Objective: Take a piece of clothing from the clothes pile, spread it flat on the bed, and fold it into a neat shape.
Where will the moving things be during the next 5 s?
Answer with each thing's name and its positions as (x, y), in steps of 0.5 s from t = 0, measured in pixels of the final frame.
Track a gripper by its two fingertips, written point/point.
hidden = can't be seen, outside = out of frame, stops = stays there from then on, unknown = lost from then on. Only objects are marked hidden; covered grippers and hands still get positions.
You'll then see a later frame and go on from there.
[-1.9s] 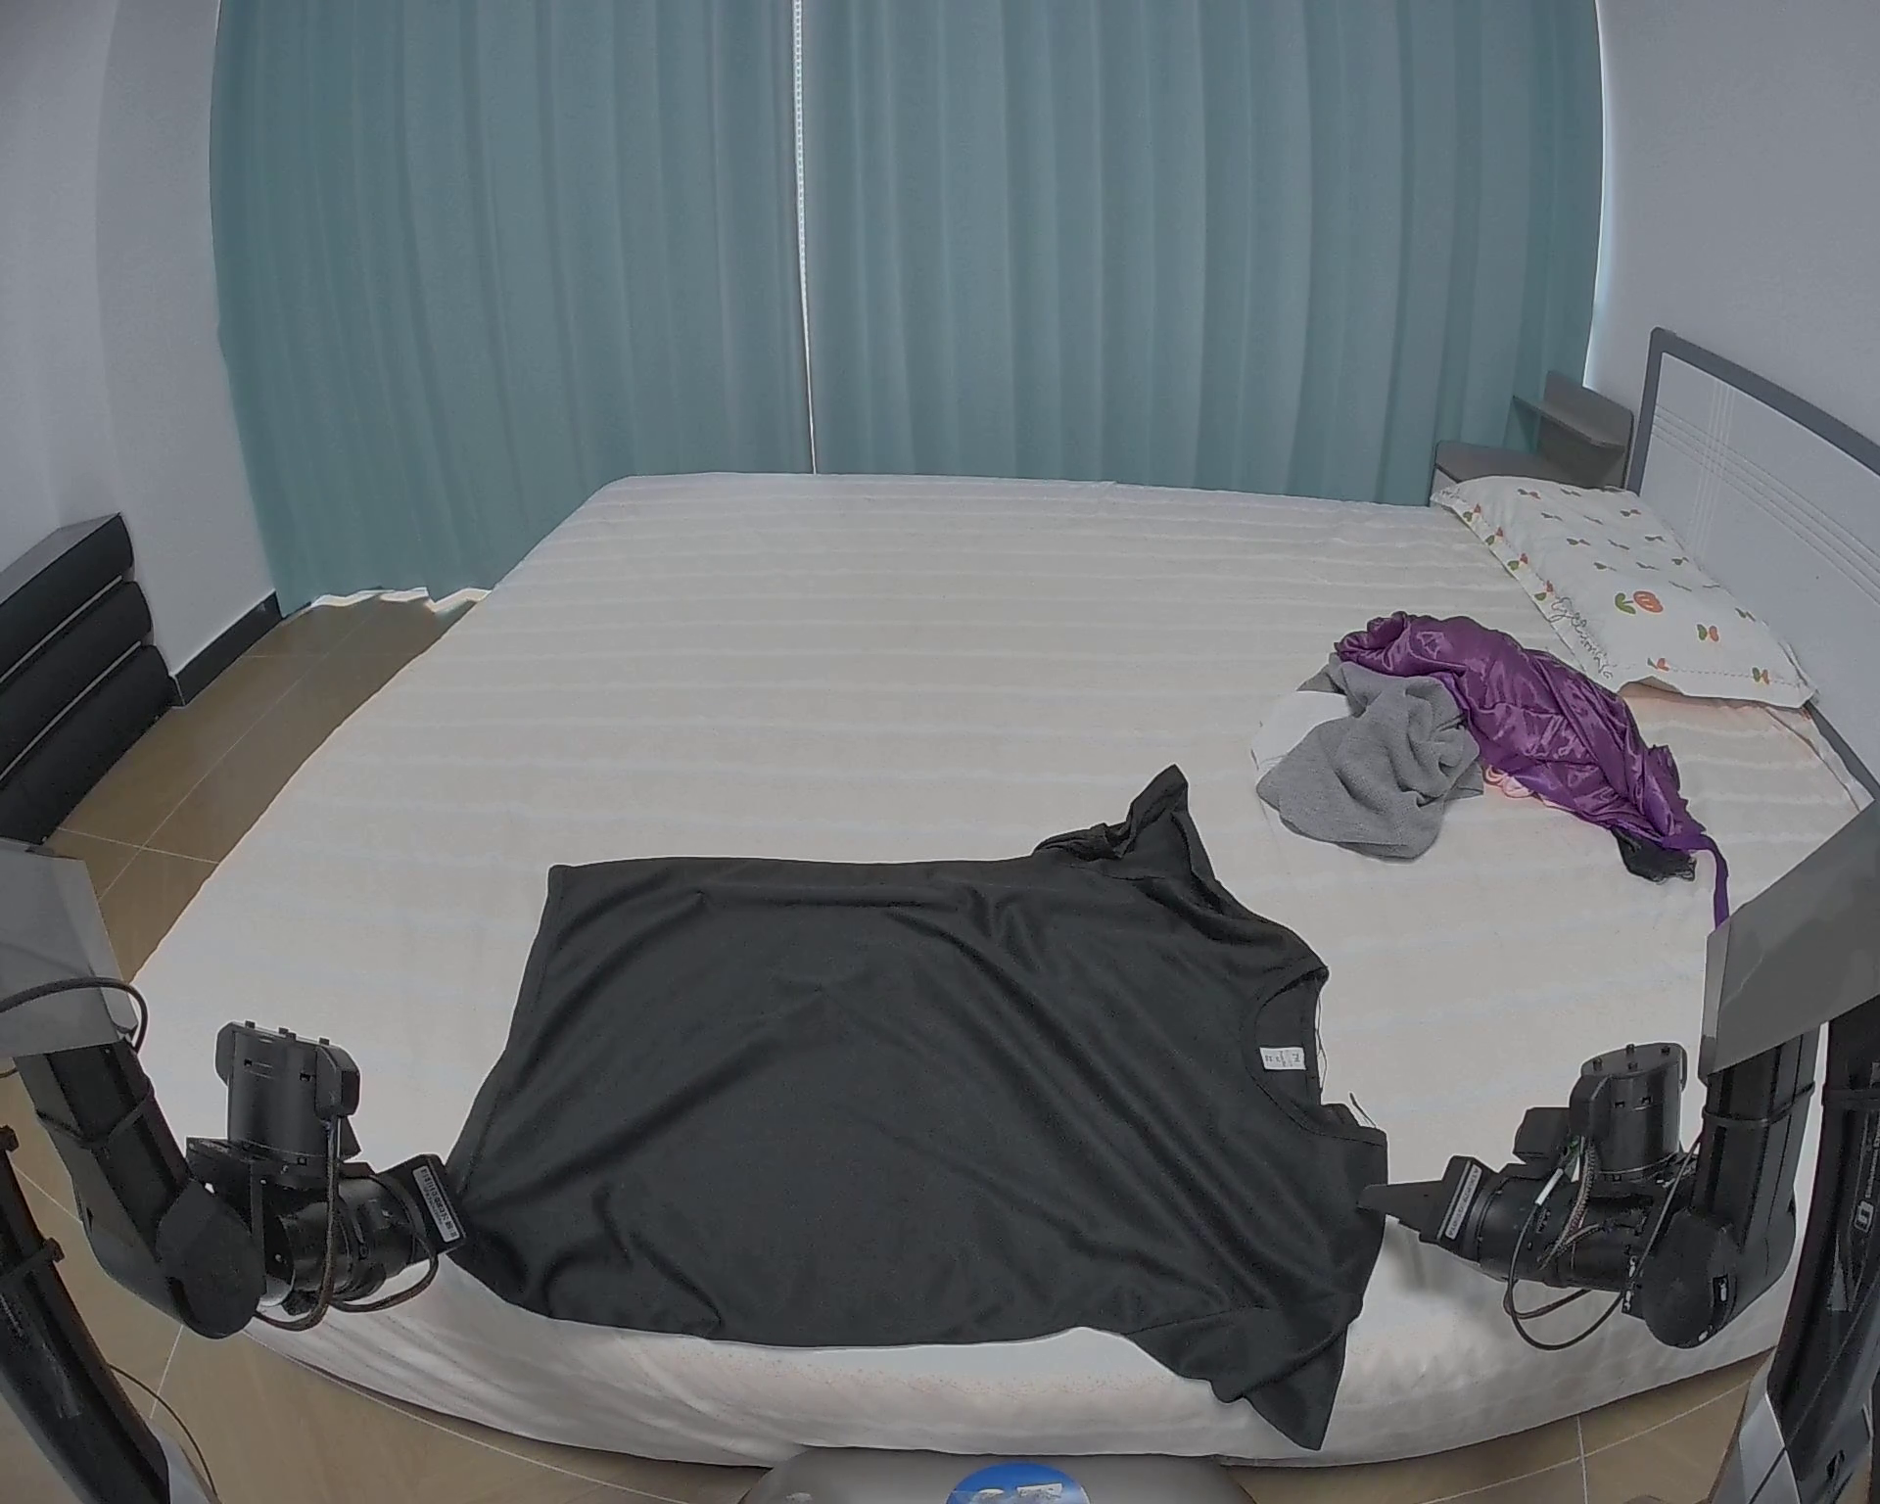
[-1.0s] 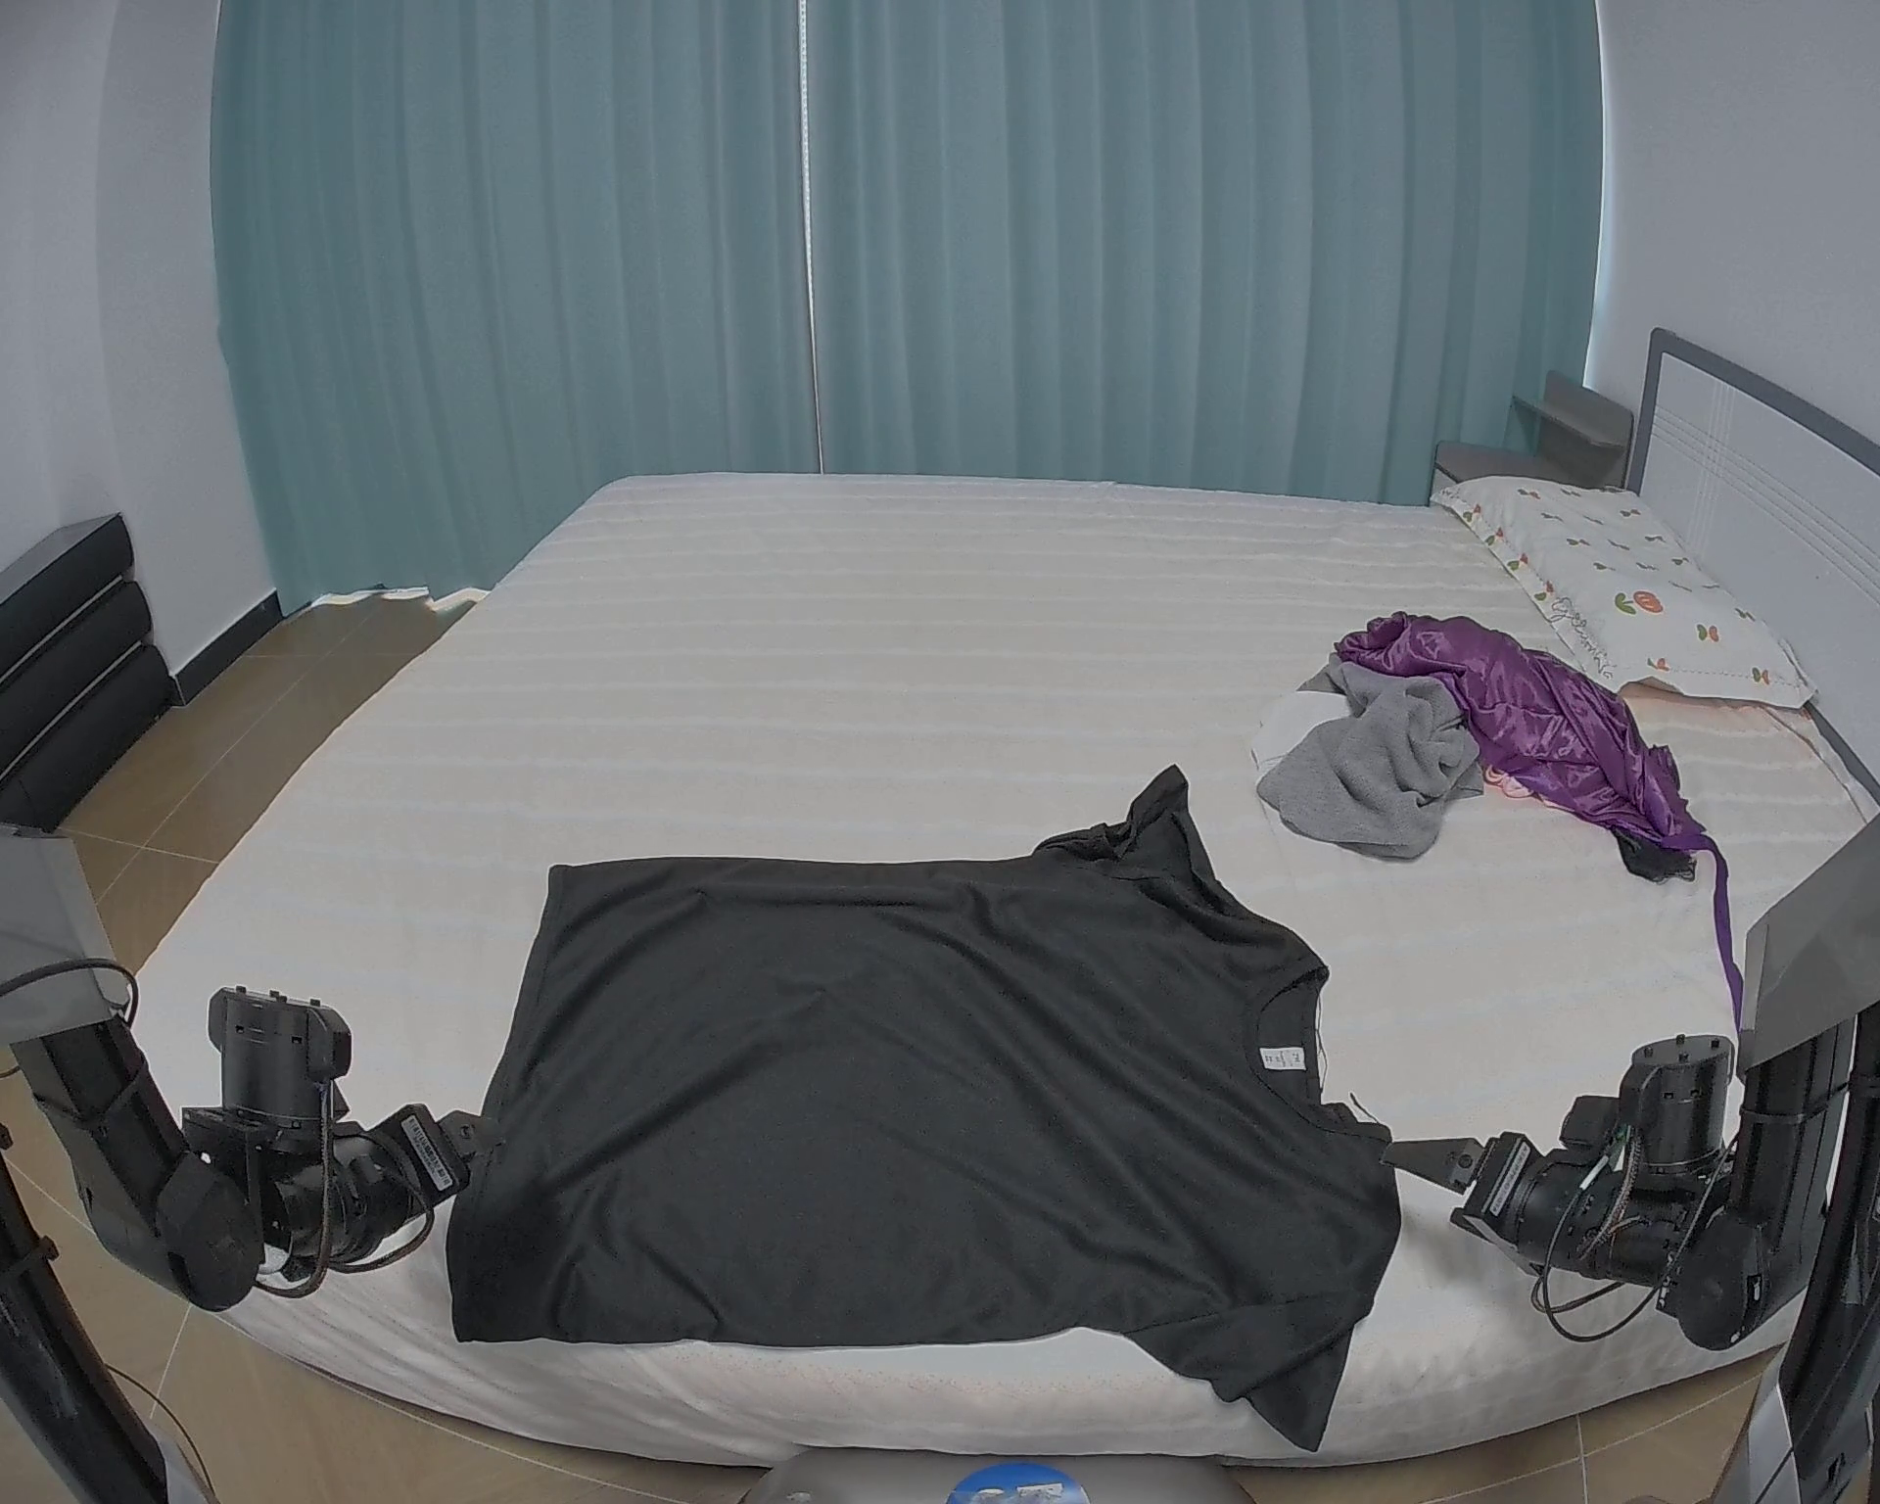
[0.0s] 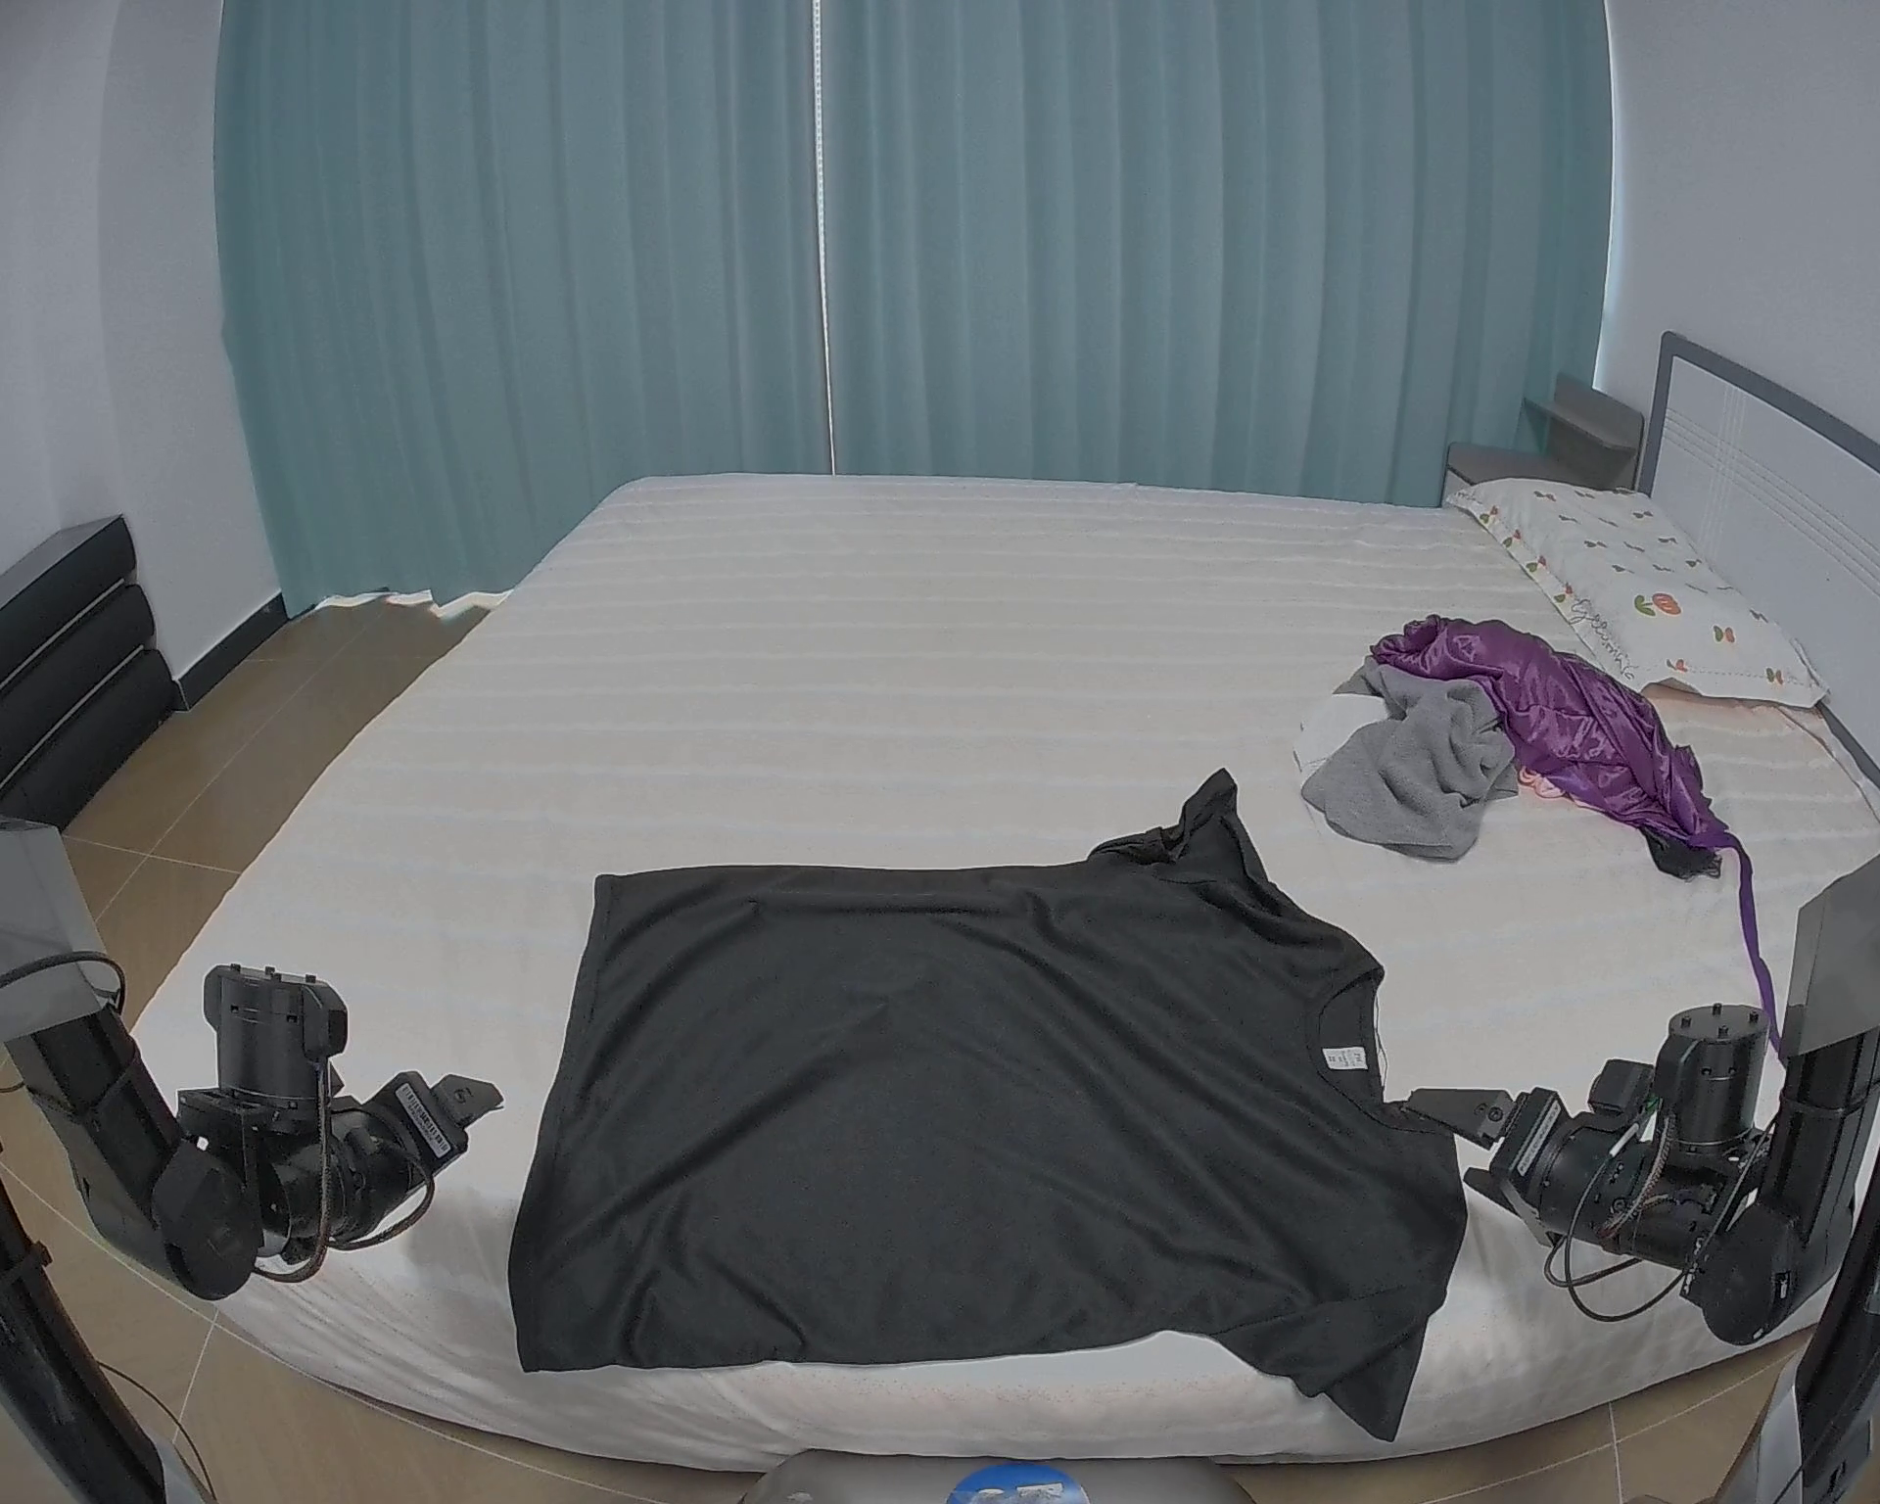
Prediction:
black T-shirt: (1002, 1122) (1000, 1147) (999, 1166) (999, 1166) (999, 1164) (997, 1161) (993, 1156) (981, 1149) stops
robot's left gripper: (398, 1171)/(491, 1094) (415, 1164)/(505, 1084) (456, 1062)/(540, 976) (537, 916)/(617, 833) (568, 938)/(644, 865) (603, 917)/(621, 898) (588, 864)/(592, 859) (556, 849)/(559, 844) stops
robot's right gripper: (1416, 1102)/(1472, 1175) (1413, 1100)/(1466, 1179) (1411, 1104)/(1463, 1183) (1409, 1106)/(1461, 1185) (1408, 1105)/(1460, 1184) (1386, 1088)/(1443, 1163) (1312, 903)/(1380, 981) (1244, 822)/(1327, 889) (1221, 882)/(1310, 932) (1329, 877)/(1417, 922) (1277, 834)/(1356, 896)

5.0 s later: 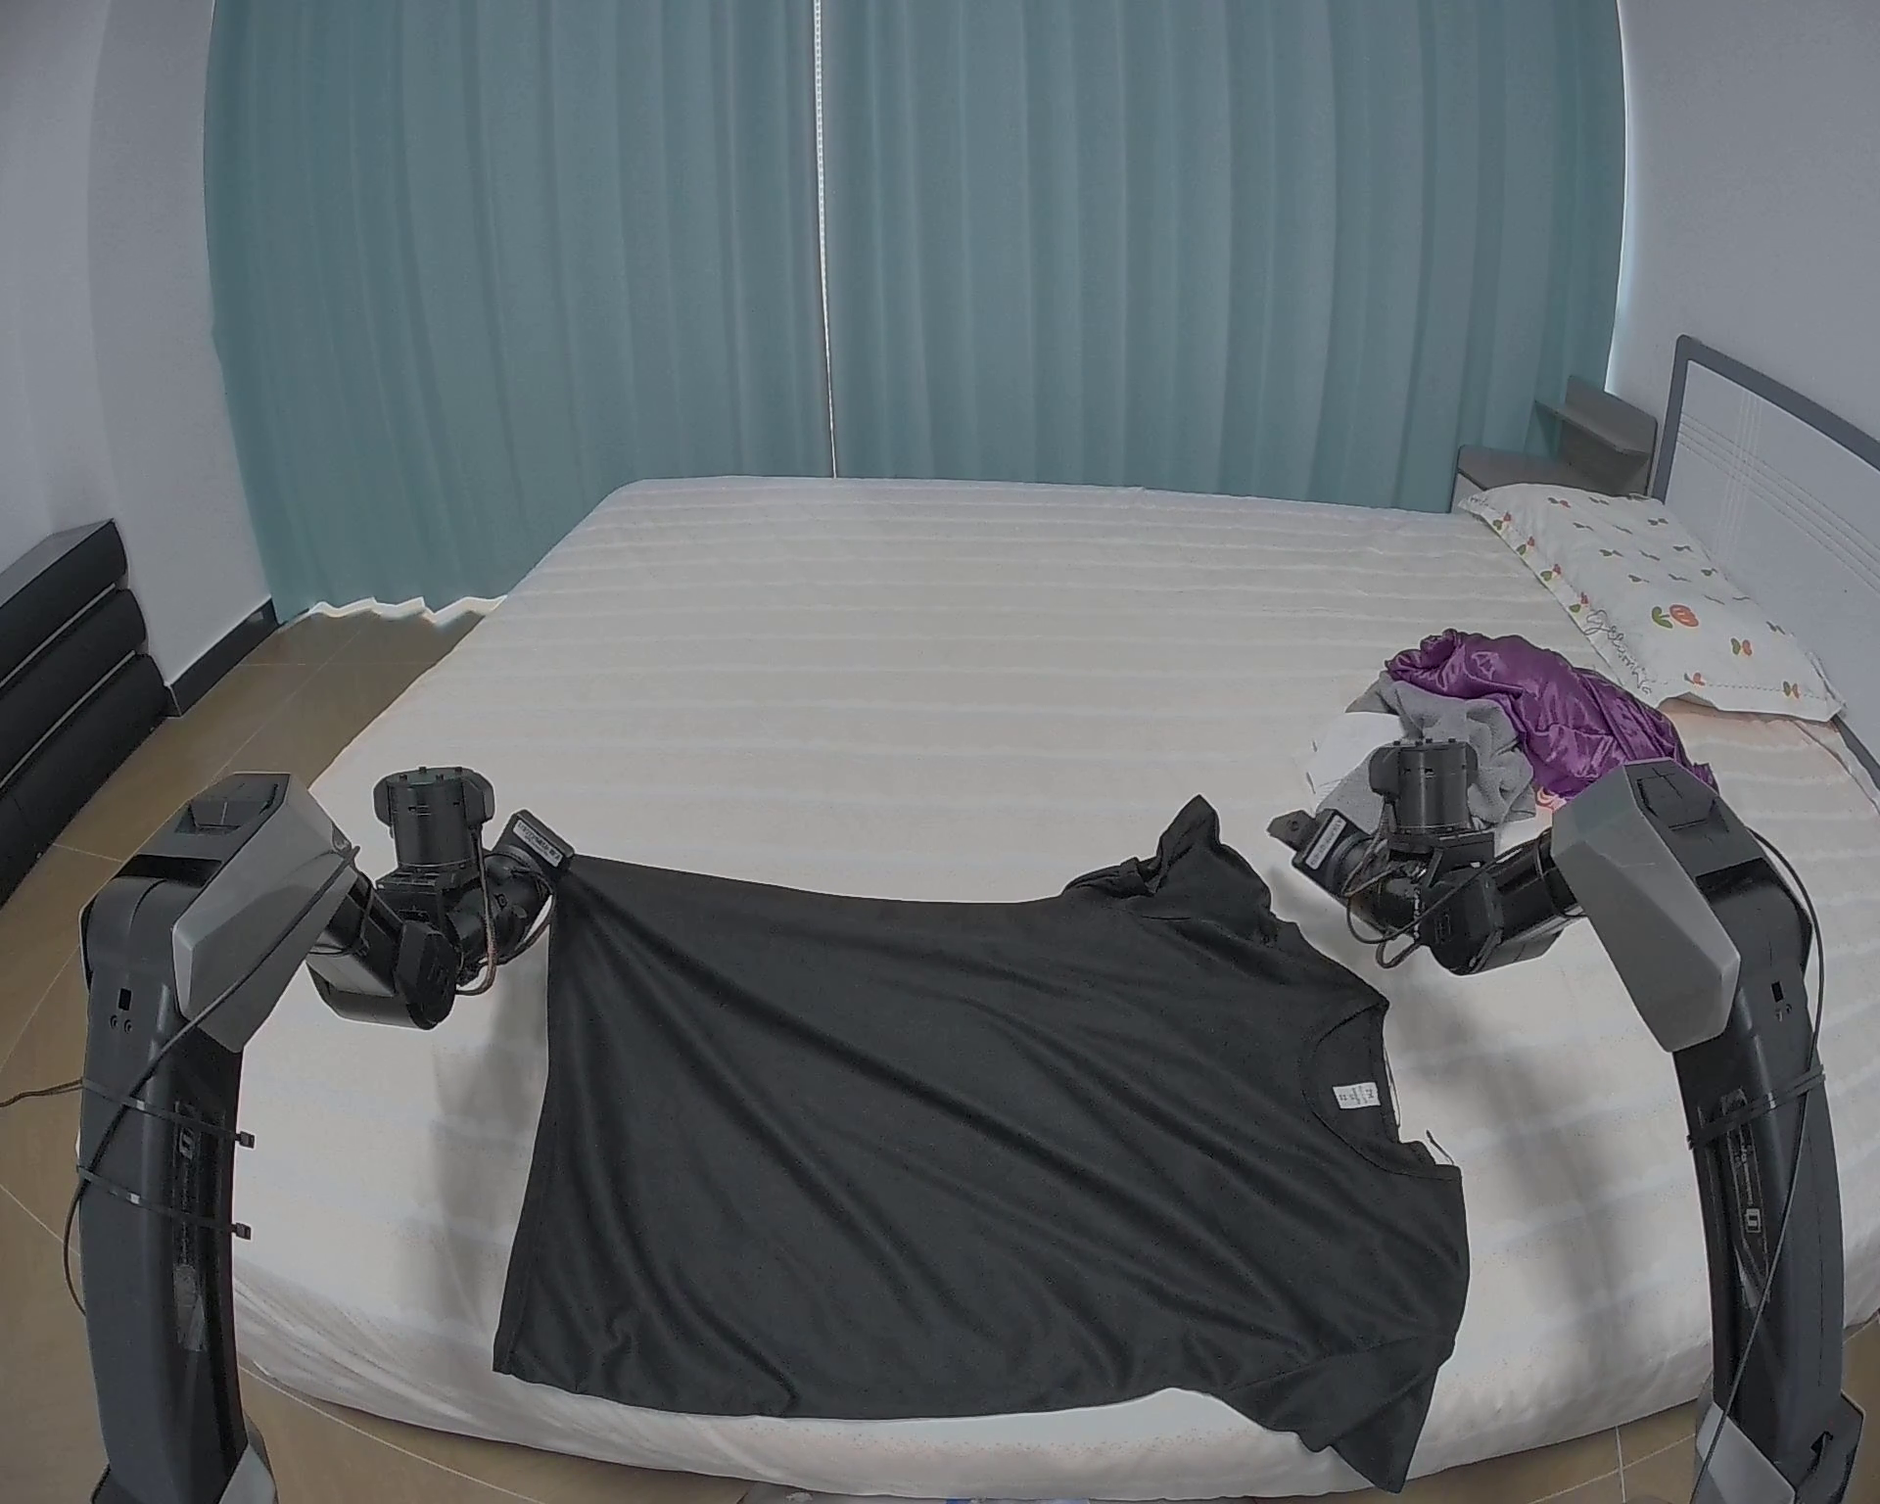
black T-shirt: (978, 1151) (978, 1151) (978, 1151) (983, 1130) (989, 1111) (992, 1103) (995, 1094) (996, 1099) (996, 1106) (996, 1113) (997, 1079)
robot's left gripper: (553, 860)/(556, 855) (556, 861)/(559, 855) (560, 860)/(563, 855) (563, 842)/(566, 837) (567, 790)/(570, 785) (575, 784)/(579, 780) (599, 814)/(602, 810) (572, 865)/(635, 795) (545, 879)/(612, 803) (507, 989)/(581, 904) (480, 1135)/(557, 1049)
robot's right gripper: (1277, 834)/(1356, 896) (1223, 872)/(1308, 927) (1271, 913)/(1276, 916) (1315, 836)/(1320, 840) (1353, 761)/(1357, 765) (1360, 725)/(1364, 729) (1347, 775)/(1352, 778) (1305, 791)/(1375, 841) (1321, 832)/(1397, 898) (1359, 971)/(1430, 1049) (1390, 1065)/(1446, 1156)

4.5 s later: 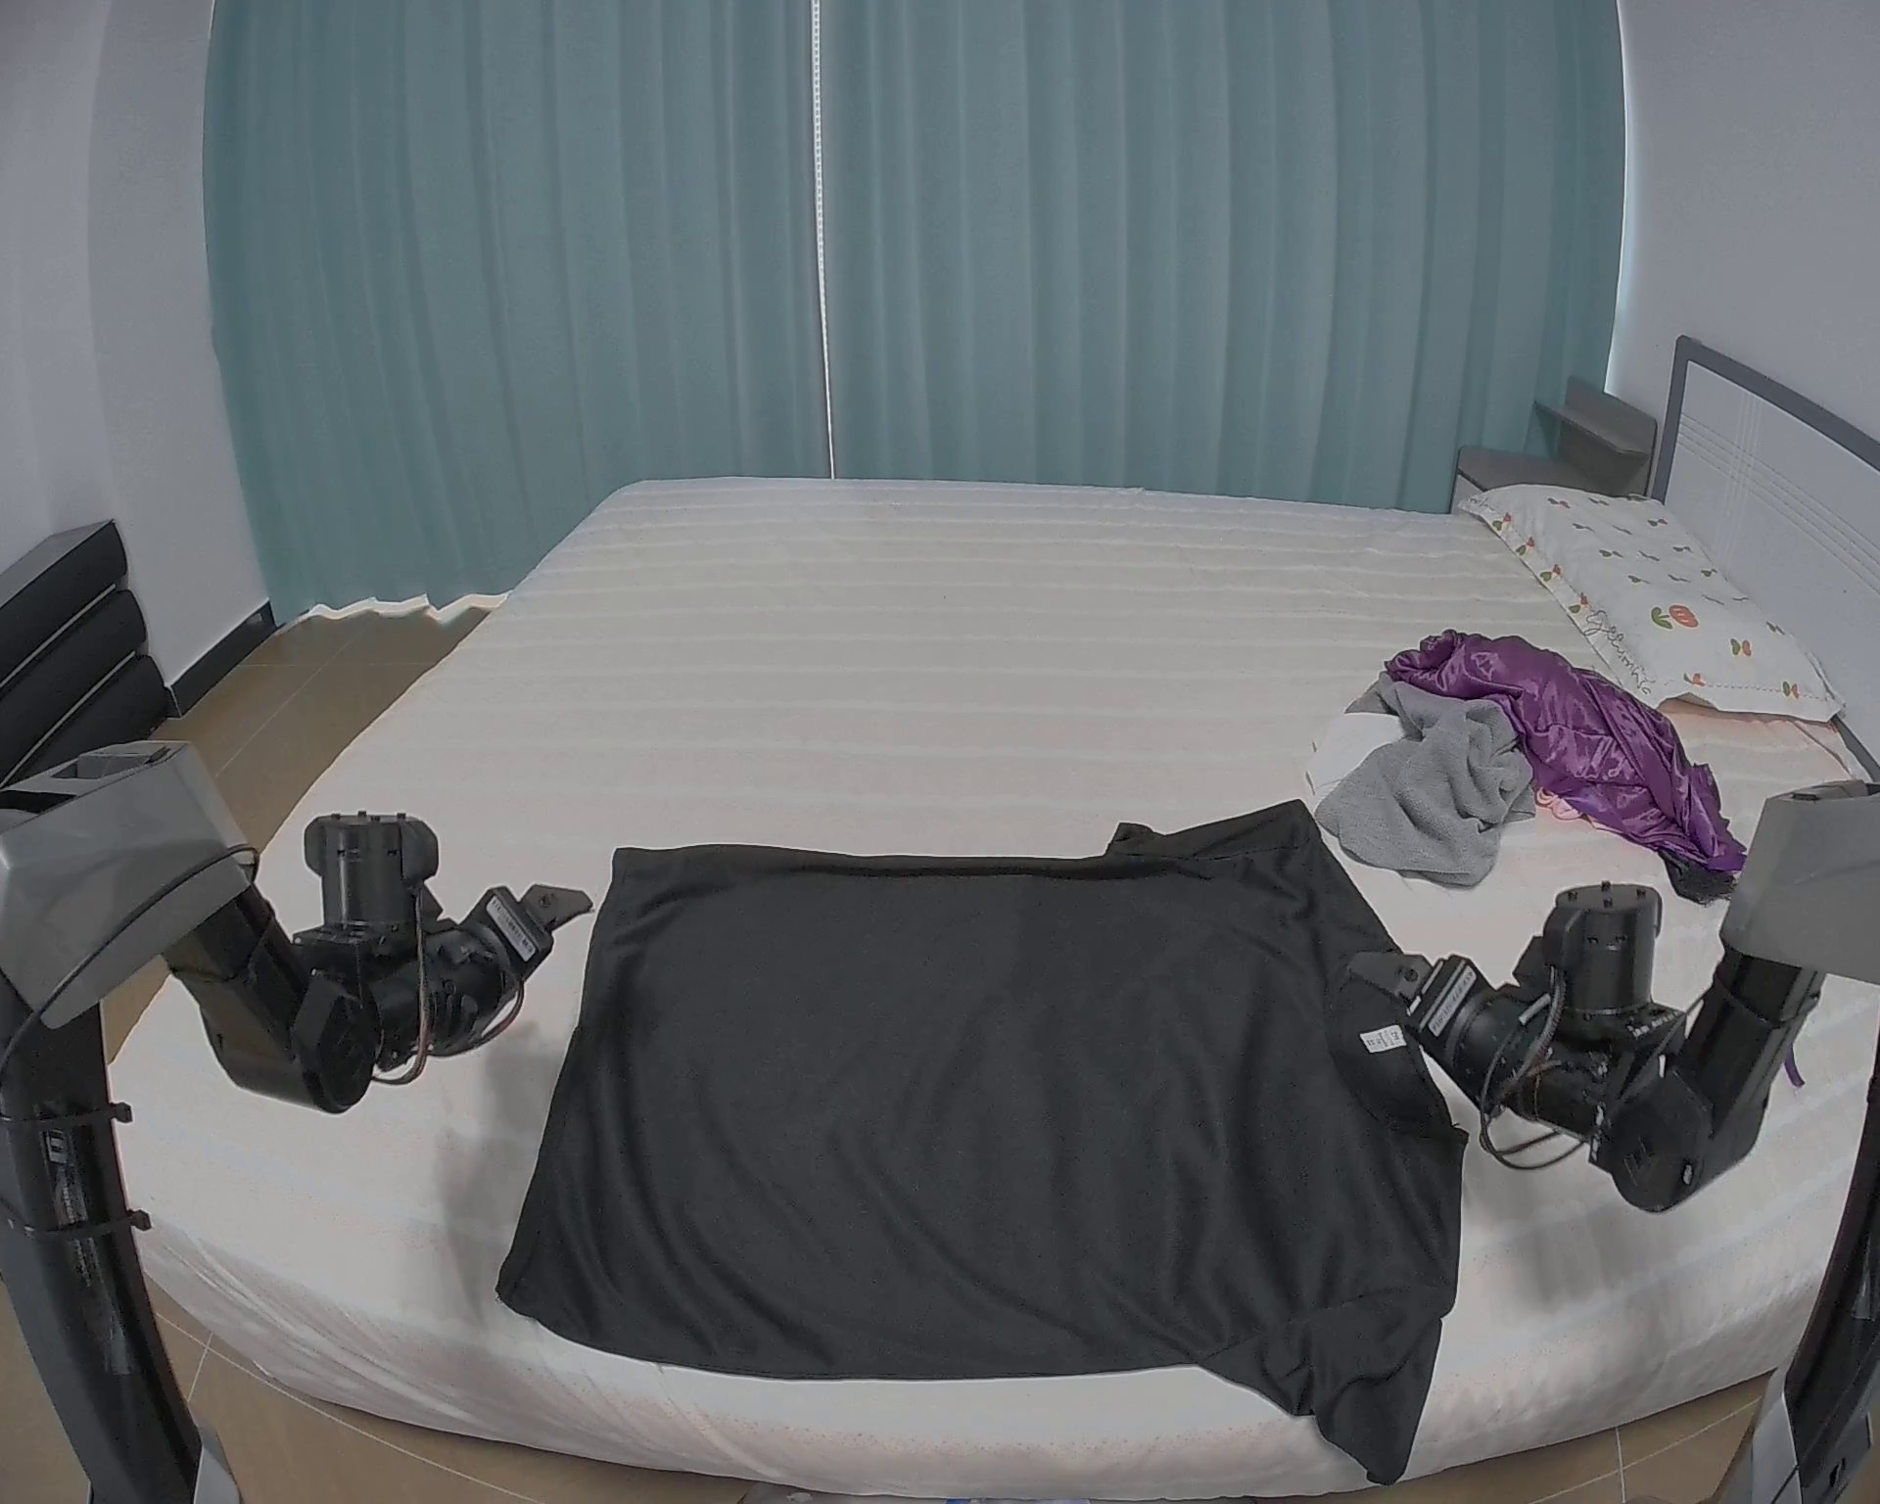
black T-shirt: (996, 1113) (997, 1079) (998, 1045) (999, 1031) (994, 1031) (991, 1031) (992, 1031) (993, 1028) stops
robot's left gripper: (507, 989)/(581, 904) (480, 1135)/(557, 1049) (486, 1213)/(570, 1134) (531, 1179)/(555, 1159) (506, 1208)/(511, 1204) (497, 1201)/(502, 1197) (501, 1197)/(505, 1193) (501, 1184)/(506, 1180) (504, 1164)/(509, 1160) stops
robot's right gripper: (1359, 971)/(1430, 1049) (1390, 1065)/(1446, 1156) (1394, 1085)/(1449, 1175) (1390, 1095)/(1445, 1184) (1391, 1101)/(1447, 1189) (1390, 1112)/(1450, 1195) (1384, 1125)/(1445, 1198) (1417, 1111)/(1420, 1115) (1401, 1036)/(1405, 1041) (1357, 993)/(1382, 1017) (1355, 1030)/(1422, 1094)

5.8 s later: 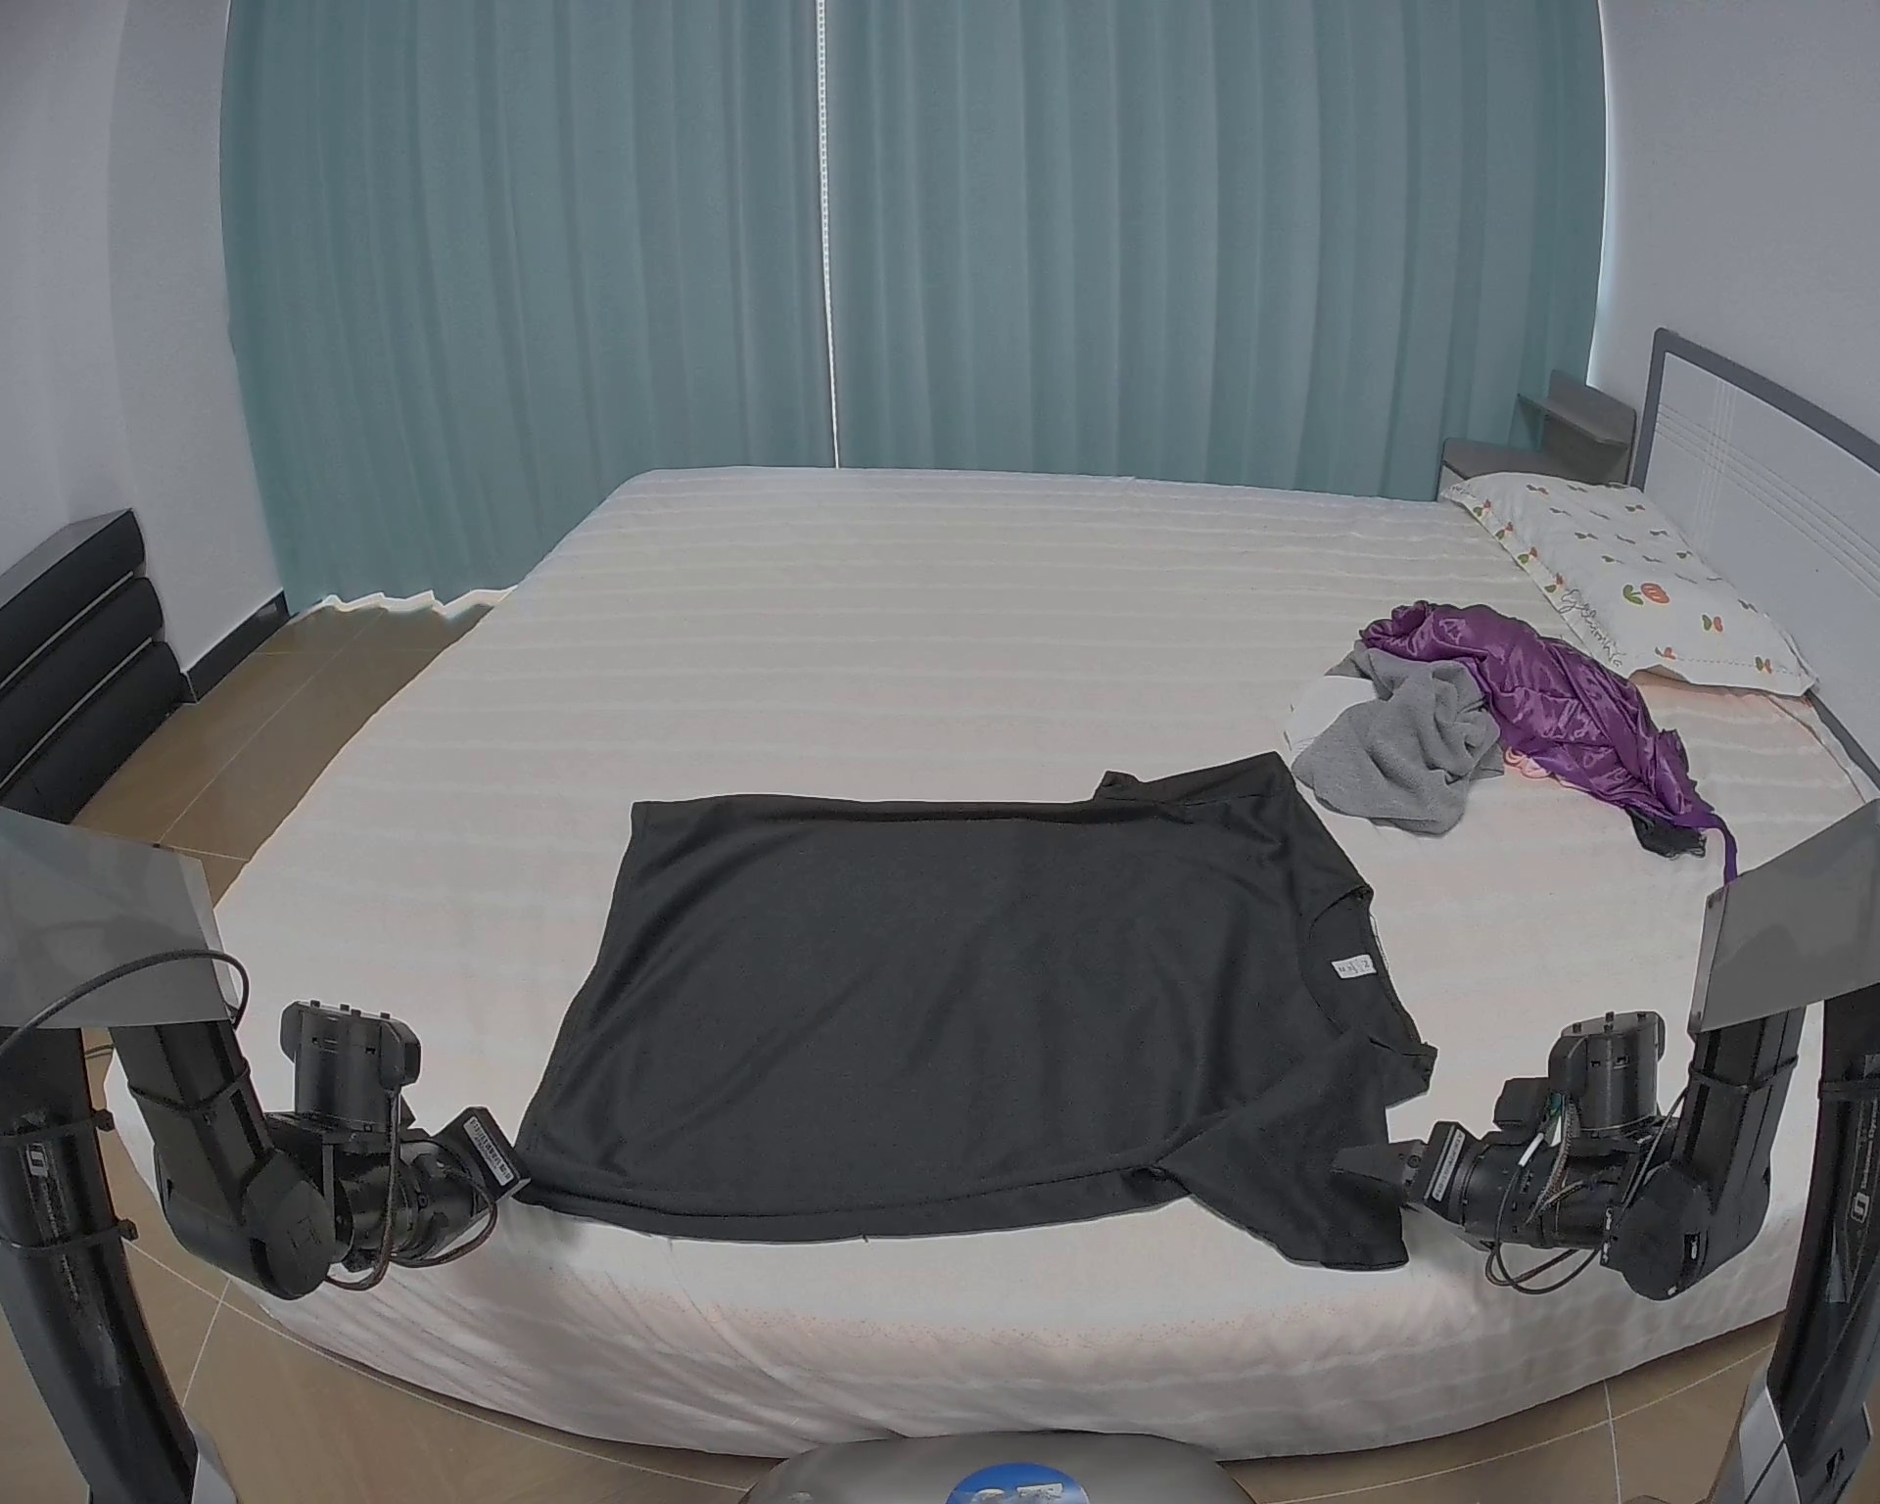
black T-shirt: (990, 1013) (993, 1019) (995, 1024) (996, 1033) (996, 1044) (993, 1053) (989, 1062) (985, 1070) stops
robot's left gripper: (509, 1172)/(514, 1168) (506, 1179)/(511, 1176) (496, 1195)/(501, 1192) (485, 1224)/(491, 1221) (473, 1224)/(479, 1222) (467, 1252)/(473, 1250) (475, 1265)/(481, 1264) (481, 1273)/(488, 1271) stops
robot's right gripper: (1342, 1163)/(1392, 1196) (1413, 1198)/(1417, 1200) (1453, 1214)/(1457, 1216) (1474, 1254)/(1477, 1256) (1490, 1263)/(1493, 1265) (1499, 1311)/(1503, 1312) (1451, 1306)/(1510, 1322) (1419, 1208)/(1497, 1253) (1382, 1146)/(1462, 1191) (1433, 1211)/(1437, 1214) (1459, 1251)/(1463, 1253)

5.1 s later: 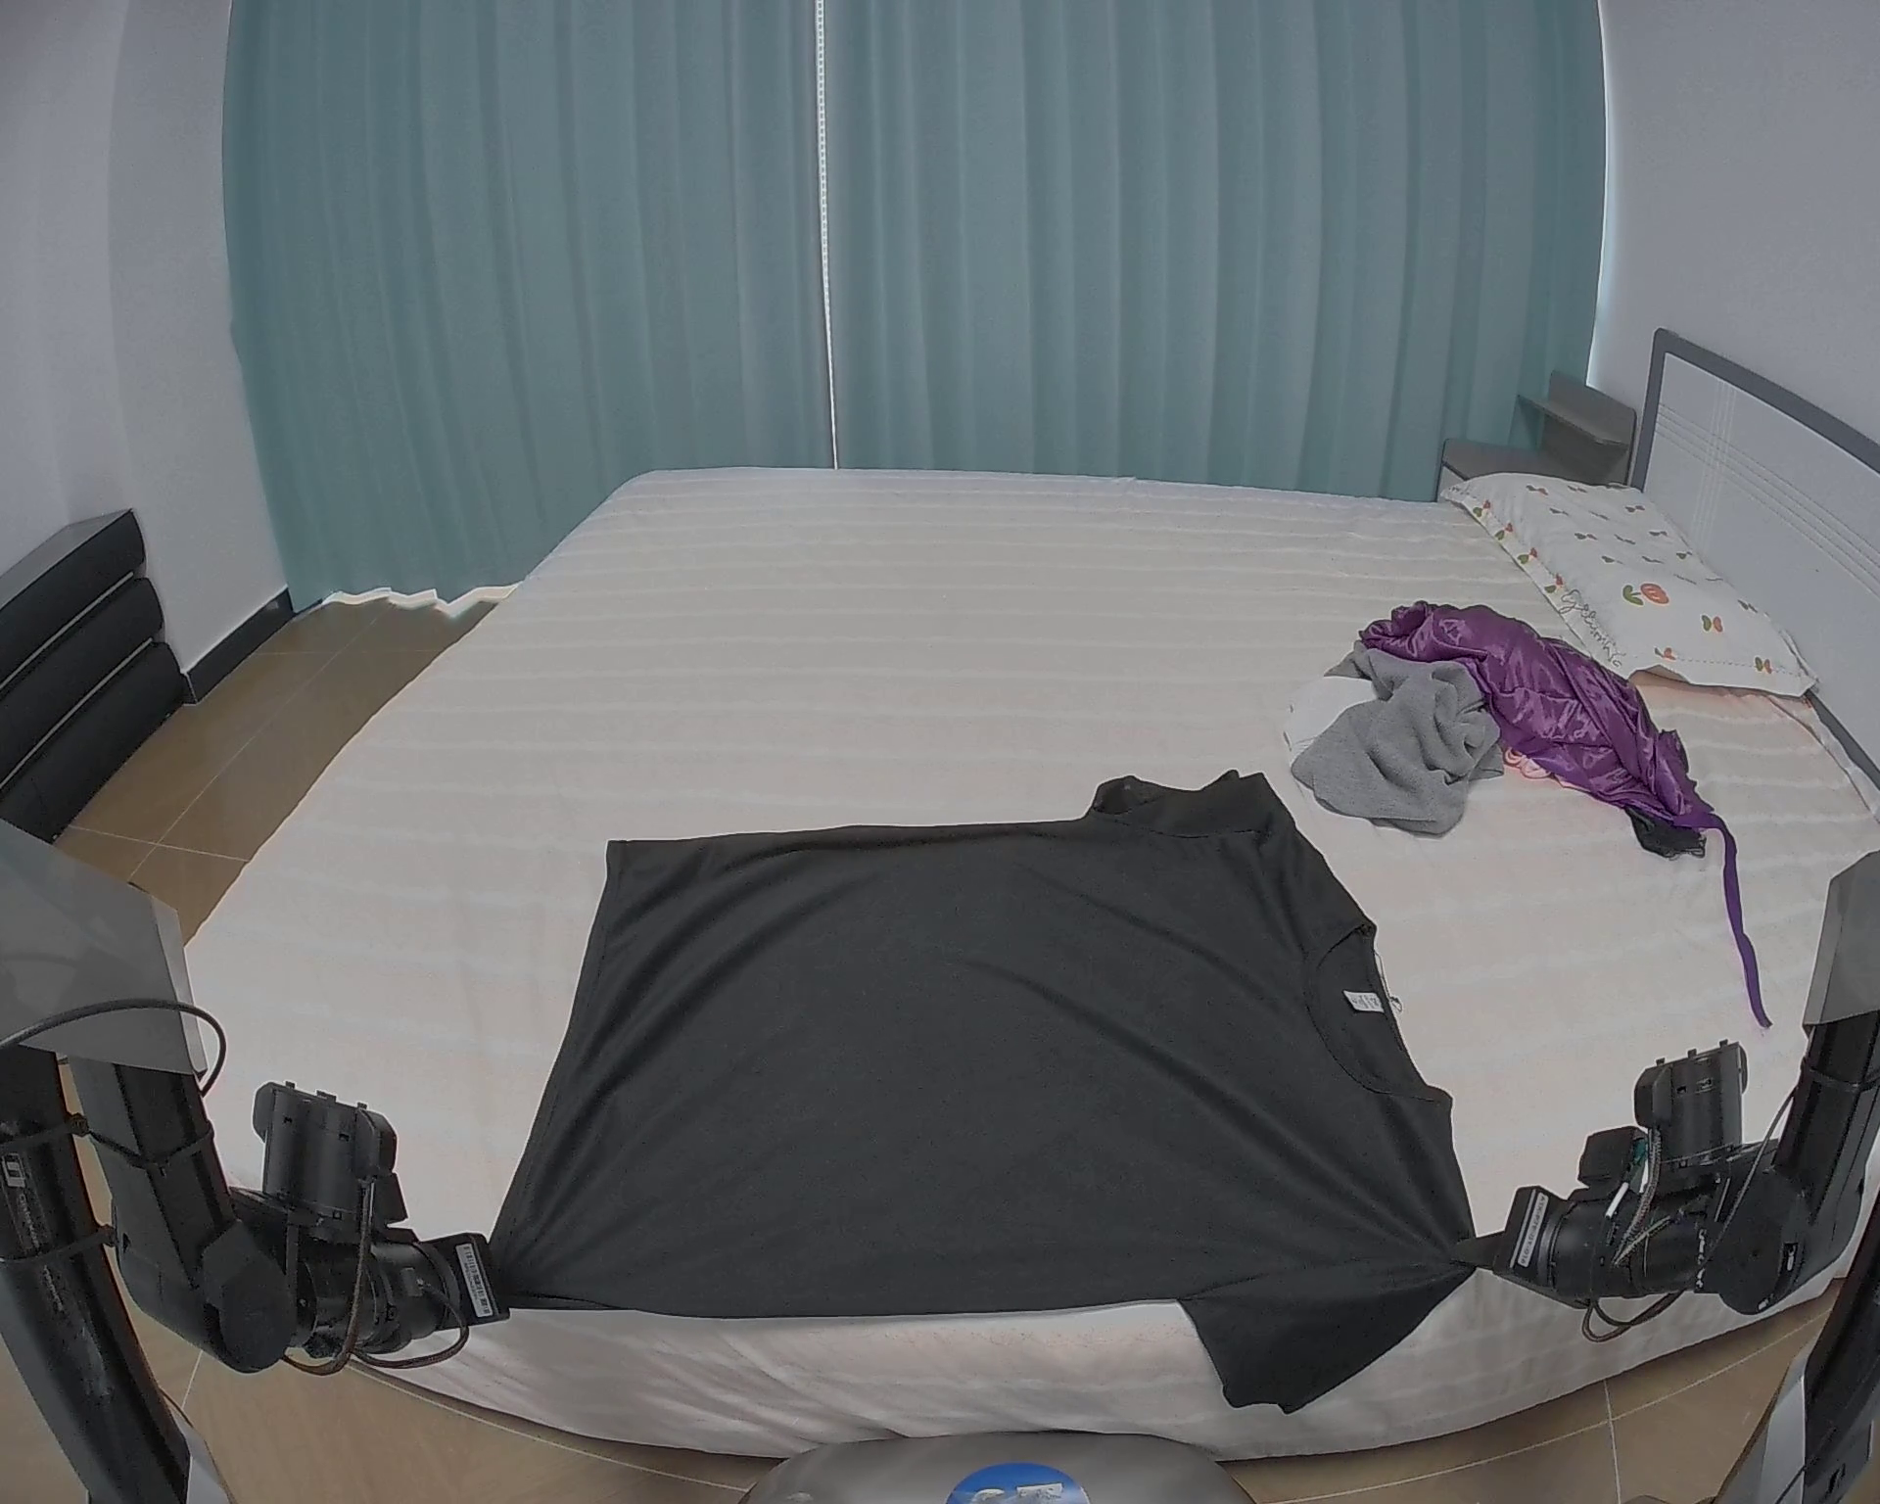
black T-shirt: (993, 1081) (991, 1081) (990, 1081) (998, 1081) (1020, 1089) (1034, 1108) (1036, 1124) stops
robot's left gripper: (483, 1281)/(490, 1280) (459, 1284)/(522, 1271) (420, 1249)/(532, 1218) (414, 1197)/(515, 1143) (427, 1194)/(527, 1137) (455, 1125)/(549, 1055) (527, 981)/(614, 906) (606, 896)/(688, 827) (620, 914)/(687, 855) (622, 836)/(626, 832) (611, 836)/(615, 832)
robot's right gripper: (1460, 1253)/(1465, 1255) (1439, 1248)/(1466, 1261) (1435, 1171)/(1495, 1243) (1448, 1142)/(1501, 1224) (1448, 1139)/(1501, 1221) (1448, 1135)/(1500, 1217) (1448, 1134)/(1499, 1218) (1442, 1138)/(1492, 1223) (1436, 1138)/(1487, 1223) (1439, 1136)/(1489, 1222) (1445, 1119)/(1493, 1205)

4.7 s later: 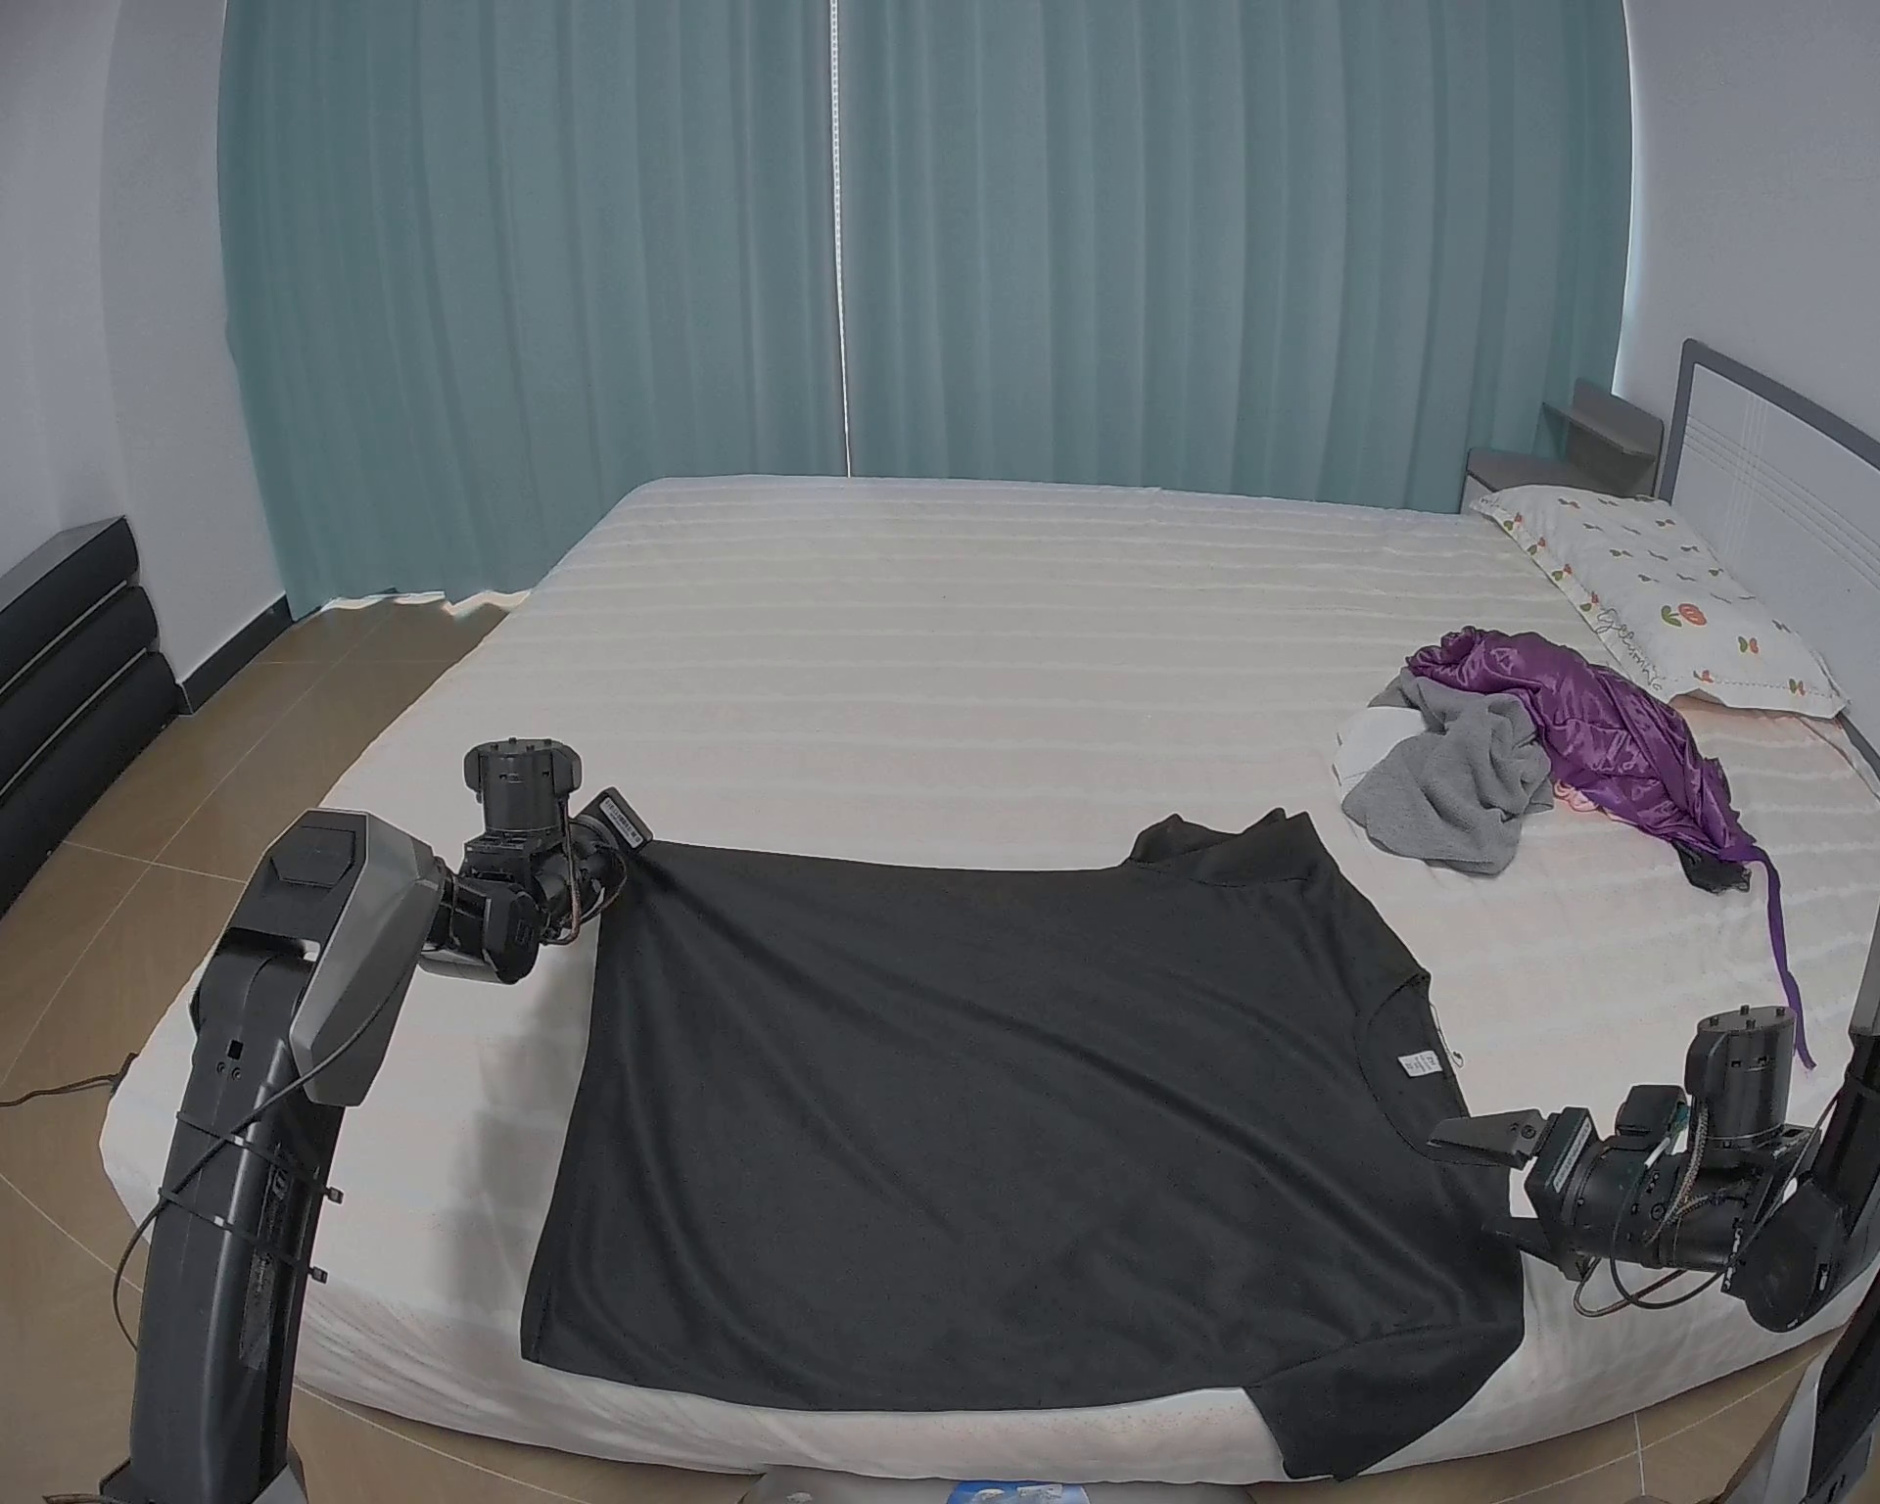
robot's right gripper: (1440, 1136)/(1490, 1222) (1439, 1071)/(1486, 1157) (1349, 929)/(1411, 1014) (1330, 829)/(1401, 904) (1313, 833)/(1381, 902) (1337, 873)/(1359, 895) (1360, 847)/(1364, 851) (1348, 854)/(1369, 876) (1335, 875)/(1364, 905) (1365, 865)/(1369, 869) (1389, 817)/(1393, 821)

